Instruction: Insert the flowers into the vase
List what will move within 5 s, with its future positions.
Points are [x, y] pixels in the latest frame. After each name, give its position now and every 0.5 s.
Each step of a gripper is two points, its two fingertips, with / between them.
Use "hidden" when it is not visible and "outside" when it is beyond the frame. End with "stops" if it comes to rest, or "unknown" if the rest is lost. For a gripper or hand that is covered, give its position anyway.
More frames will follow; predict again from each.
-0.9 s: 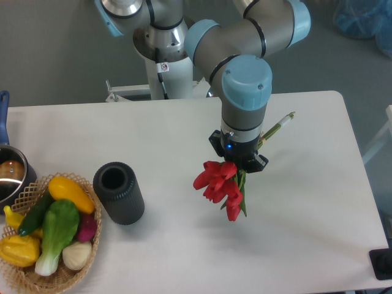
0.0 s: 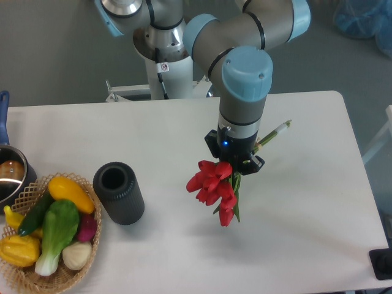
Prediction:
red tulip bouquet: [224, 179] [198, 183] [174, 189] [156, 200] [142, 188] [133, 151] [124, 127] [118, 125] [114, 135] [112, 146] [109, 156]
gripper: [229, 173]/[229, 173] [215, 174]/[215, 174] [180, 183]/[180, 183] [167, 200]/[167, 200] [154, 190]/[154, 190] [137, 162]/[137, 162] [125, 135]/[125, 135] [117, 135]/[117, 135] [111, 142]/[111, 141] [112, 154]/[110, 151] [110, 161]/[106, 157]

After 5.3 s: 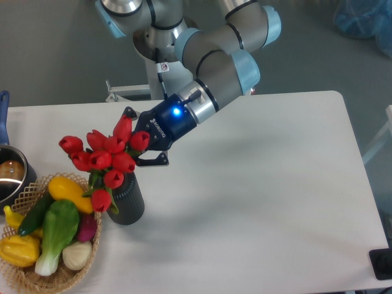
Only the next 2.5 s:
red tulip bouquet: [107, 162] [100, 171] [104, 177] [103, 177] [99, 175] [99, 175]
gripper: [109, 168]/[104, 162] [109, 178]/[100, 164] [128, 190]/[103, 156] [149, 193]/[122, 163] [184, 188]/[152, 162] [242, 180]/[208, 163]

